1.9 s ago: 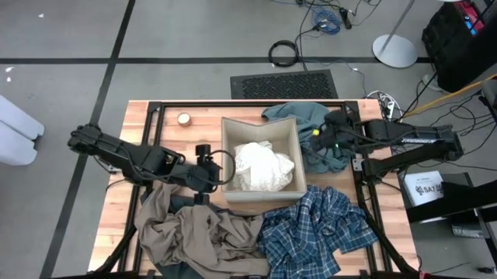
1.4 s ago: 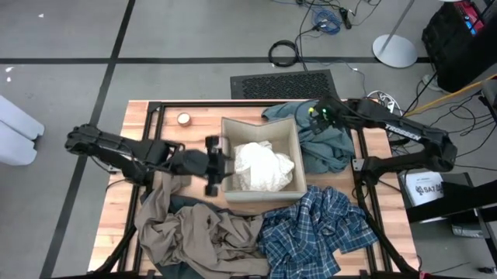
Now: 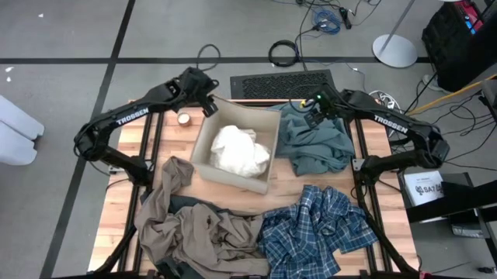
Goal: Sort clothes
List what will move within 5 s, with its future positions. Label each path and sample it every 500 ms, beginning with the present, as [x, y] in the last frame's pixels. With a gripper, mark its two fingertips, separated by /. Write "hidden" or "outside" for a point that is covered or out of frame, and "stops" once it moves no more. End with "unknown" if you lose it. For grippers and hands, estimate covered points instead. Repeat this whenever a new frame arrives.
teal shirt: [312, 139] [312, 139] [312, 139] [311, 140] [310, 140] [310, 139] [310, 139] [311, 140] [310, 147] [304, 162] [298, 173]
beige fabric bin: [236, 145] [236, 145] [235, 145] [224, 142] [220, 140] stops
white garment: [238, 151] [238, 151] [238, 151] [227, 148] [224, 145] stops
robot's left gripper: [207, 87]/[213, 95] [233, 108]/[234, 118] [241, 174]/[236, 186] [241, 178]/[239, 190] [228, 166]/[229, 178] [220, 171]/[221, 182] [227, 179]/[227, 191] [229, 179]/[228, 191] [229, 179]/[228, 191] [249, 170]/[248, 183] [266, 170]/[265, 184]
robot's right gripper: [314, 114]/[324, 108] [305, 121]/[315, 115] [286, 136]/[293, 128] [260, 123]/[267, 114] [280, 127]/[288, 119] [280, 128]/[287, 119] [270, 128]/[276, 118] [283, 127]/[283, 126] [288, 124]/[288, 124] [309, 147]/[309, 147] [302, 163]/[302, 163]

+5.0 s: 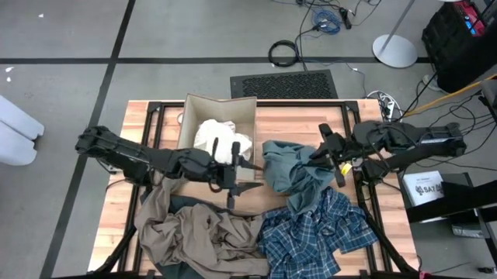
teal shirt: [298, 173] [296, 174] [294, 175] [293, 174] [289, 172] [282, 174] [270, 173] [256, 170] [252, 170] [261, 157] [279, 135]
robot's left gripper: [265, 171]/[263, 185] [271, 159]/[271, 172] [276, 161]/[275, 174] [275, 163]/[275, 169] [262, 154]/[263, 155] [254, 142]/[254, 144] [239, 136]/[240, 137] [202, 109]/[202, 110] [220, 115]/[220, 116] [268, 75]/[269, 76] [272, 74]/[272, 76]
robot's right gripper: [303, 163]/[303, 162] [301, 166]/[301, 166] [296, 170]/[295, 170] [295, 170]/[295, 169] [298, 155]/[298, 148] [306, 146]/[312, 131] [292, 168]/[295, 155] [290, 194]/[289, 180] [273, 206]/[272, 191] [303, 195]/[306, 180] [306, 178]/[313, 165]

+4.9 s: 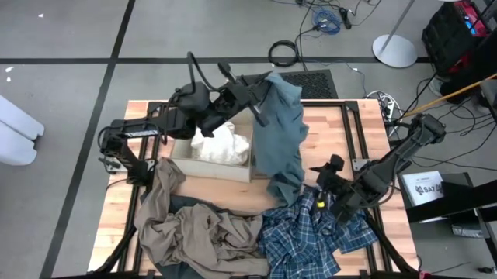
teal shirt: [280, 135] [277, 140] [274, 144] [272, 148] [272, 150] [272, 155] [271, 171] [269, 178] [276, 168] [294, 124] [290, 96]
robot's left gripper: [271, 72]/[272, 73] [270, 84]/[270, 85] [266, 83]/[267, 85] [266, 89]/[267, 90] [266, 91]/[267, 92] [271, 105]/[271, 106] [274, 150]/[274, 151] [268, 144]/[268, 146] [267, 141]/[268, 142] [255, 73]/[256, 74] [225, 3]/[226, 5]
robot's right gripper: [304, 182]/[310, 169] [316, 168]/[323, 157] [311, 177]/[314, 163] [306, 172]/[309, 159] [299, 170]/[304, 157] [296, 166]/[301, 153] [293, 173]/[295, 157] [283, 187]/[282, 172] [282, 183]/[282, 183] [341, 86]/[341, 86] [401, 23]/[401, 23]

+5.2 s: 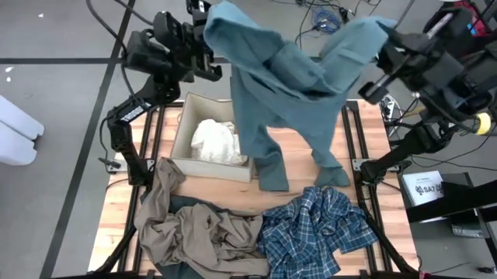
teal shirt: [289, 87] [285, 96] [288, 84] [291, 71] [296, 85] [303, 153] [297, 168] [297, 162] [295, 163] [293, 164] [291, 165]
robot's left gripper: [229, 5]/[229, 7] [199, 73]/[198, 76] [218, 33]/[218, 36] outside [244, 38]/[244, 40] [271, 143]/[271, 145] [279, 138]/[280, 140] [312, 122]/[313, 123] [299, 128]/[299, 129] [288, 140]/[288, 147] [271, 125]/[272, 136]
robot's right gripper: [379, 21]/[379, 21] [371, 74]/[371, 74] [420, 3]/[420, 3] outside [384, 21]/[384, 21] [341, 102]/[341, 102] [348, 118]/[348, 118] [344, 118]/[344, 118] [335, 128]/[335, 128] [320, 142]/[320, 142] [308, 141]/[311, 139]

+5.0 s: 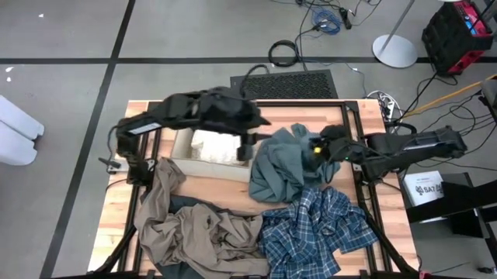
robot's left gripper: [270, 127]/[271, 139] [261, 165]/[257, 178] [254, 163]/[253, 175] [259, 166]/[258, 178] [259, 172]/[257, 184] [260, 168]/[260, 180] [245, 137]/[247, 150] [209, 84]/[214, 95] [216, 103]/[220, 114] [220, 107]/[223, 118] [216, 102]/[219, 113]
robot's right gripper: [305, 143]/[308, 140] [287, 146]/[293, 140] [279, 140]/[286, 136] [281, 145]/[287, 141] [283, 144]/[284, 143] [286, 135]/[286, 135] [301, 116]/[301, 115] [294, 118]/[297, 116] [274, 141]/[284, 136] [275, 147]/[286, 142] [287, 143]/[289, 143]

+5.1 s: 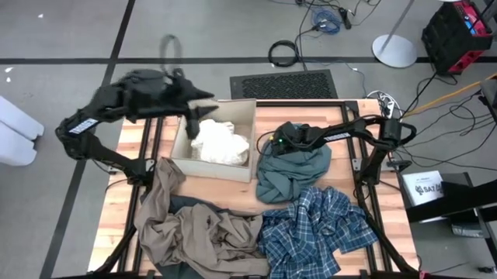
teal shirt: [291, 164] [292, 151] [290, 123] [289, 95] [253, 87] [244, 121] [244, 129] stops
robot's left gripper: [214, 96]/[218, 107] [205, 106]/[209, 116] [194, 119]/[199, 125] [201, 127]/[204, 134] [201, 127]/[204, 135] [194, 123]/[197, 131] stops
robot's right gripper: [287, 142]/[289, 142] [291, 117]/[293, 116] [303, 86]/[304, 84] [276, 30]/[276, 28] [266, 9]/[265, 7] [217, 90]/[217, 88] [228, 132]/[229, 125] [231, 117]/[233, 105] [271, 109]/[275, 98] [289, 107]/[298, 107] [281, 120]/[289, 120]

